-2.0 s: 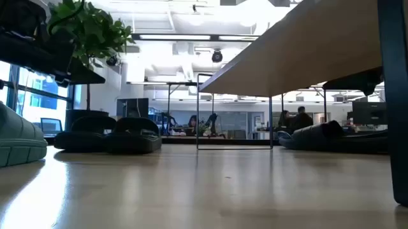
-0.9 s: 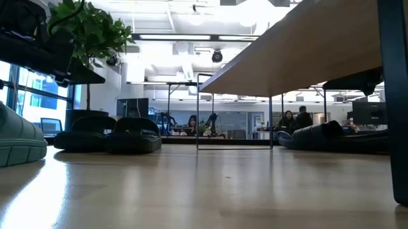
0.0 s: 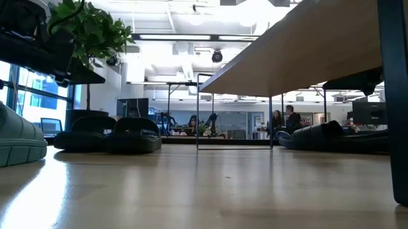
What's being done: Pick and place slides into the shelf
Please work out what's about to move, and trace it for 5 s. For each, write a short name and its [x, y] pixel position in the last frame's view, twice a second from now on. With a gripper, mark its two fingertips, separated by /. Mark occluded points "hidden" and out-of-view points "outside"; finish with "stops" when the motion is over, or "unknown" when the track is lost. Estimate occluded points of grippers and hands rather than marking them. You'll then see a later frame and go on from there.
left gripper: [105, 81]/[102, 81] [107, 74]/[102, 73] [108, 54]/[96, 56] [109, 51]/[96, 54] [109, 51]/[96, 54] [107, 51]/[96, 53] [83, 47]/[76, 41] [79, 23]/[74, 26] [85, 21]/[77, 22] [94, 66]/[88, 63] [88, 96]/[88, 94]

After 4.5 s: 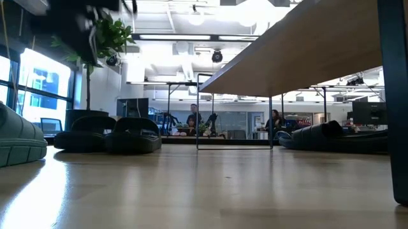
black slide sandal: [85, 135] [85, 135] [85, 135] [85, 135] [85, 135] [82, 129] [85, 74] [164, 3] hidden [234, 26] [233, 53]
left gripper: [94, 64]/[88, 61] [89, 94]/[88, 92] [83, 124]/[88, 122] [86, 131]/[91, 130] [89, 132]/[94, 130] [89, 125]/[93, 123] [88, 66]/[92, 65] outside outside [247, 17]/[243, 19] [251, 48]/[247, 50]

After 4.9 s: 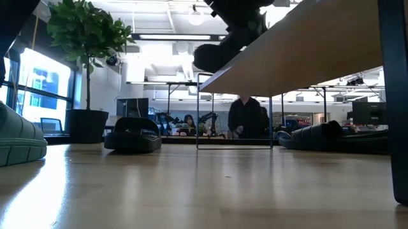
black slide sandal: [233, 53] [232, 54] [232, 55] [231, 56] [227, 59] stops
left gripper: [251, 48]/[247, 50] [252, 49]/[247, 50] [252, 49]/[247, 51] [252, 47]/[246, 50] [252, 42]/[243, 48] [224, 22]/[213, 24] [197, 13]/[191, 13] [169, 44]/[168, 44] [136, 96]/[138, 95] [118, 125]/[121, 123] [122, 119]/[122, 117]

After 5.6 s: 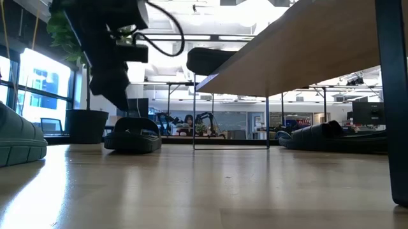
black slide sandal: [133, 137] [133, 137] [134, 137] [135, 135] [139, 121] [144, 66] [193, 11] hidden [274, 3] [263, 8] [255, 18]
left gripper: [127, 111]/[124, 109] [129, 127]/[126, 123] [129, 132]/[131, 128] [136, 128]/[138, 126] [137, 115]/[140, 113] [139, 59]/[141, 58] outside outside outside [274, 5]/[270, 8] [278, 13]/[273, 16]

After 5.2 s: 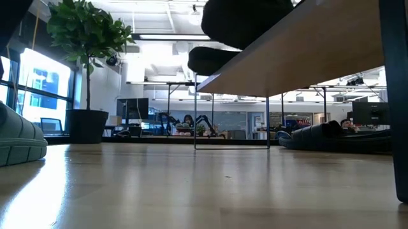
black slide sandal: [255, 23] [258, 32] [260, 40] stops
left gripper: [280, 19]/[274, 22] [285, 24]/[278, 26] [288, 27]/[280, 29] [295, 24]/[282, 29] [297, 18]/[284, 24] outside outside [170, 56]/[167, 56] [185, 65]/[182, 65] [193, 67]/[190, 67] [193, 65]/[191, 65]

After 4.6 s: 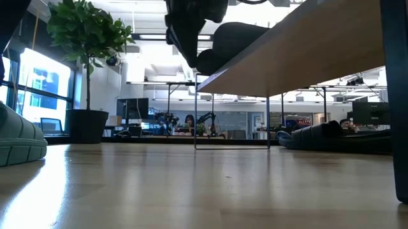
left gripper: [194, 67]/[191, 67] [193, 64]/[190, 64] [191, 65]/[188, 65] [186, 68]/[184, 68] [169, 63]/[166, 63] [133, 8]/[129, 8] outside outside outside outside outside

